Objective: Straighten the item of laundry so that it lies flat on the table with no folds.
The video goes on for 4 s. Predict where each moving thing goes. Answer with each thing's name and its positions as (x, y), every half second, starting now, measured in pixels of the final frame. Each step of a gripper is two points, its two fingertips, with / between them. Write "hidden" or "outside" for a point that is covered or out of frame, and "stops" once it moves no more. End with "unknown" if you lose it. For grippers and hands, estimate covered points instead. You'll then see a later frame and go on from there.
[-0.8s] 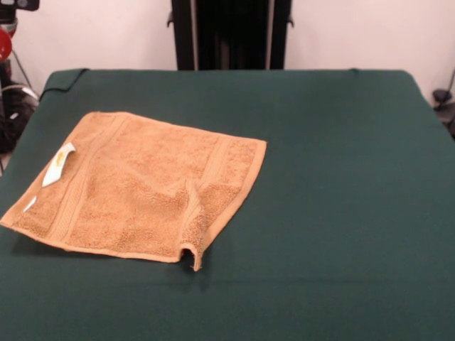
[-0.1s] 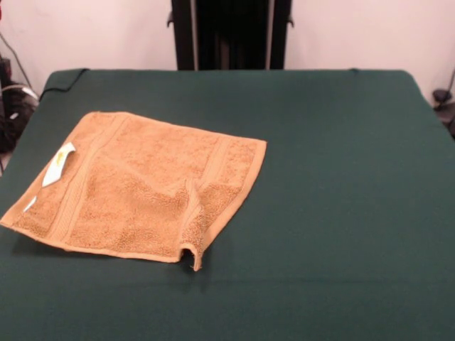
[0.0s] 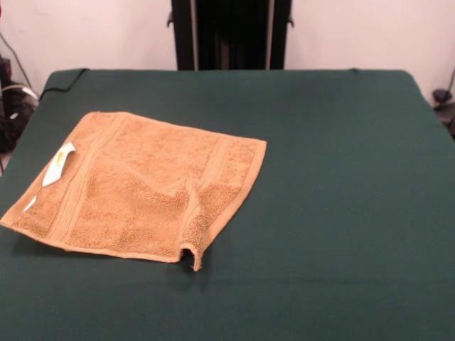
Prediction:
gripper: outside (10, 62)/(2, 50) (74, 67)/(60, 55) (129, 75)/(112, 64) (150, 92)/(133, 81) (147, 101)/(131, 90) (148, 101)/(133, 90) (180, 111)/(167, 100) (227, 125)/(214, 113)

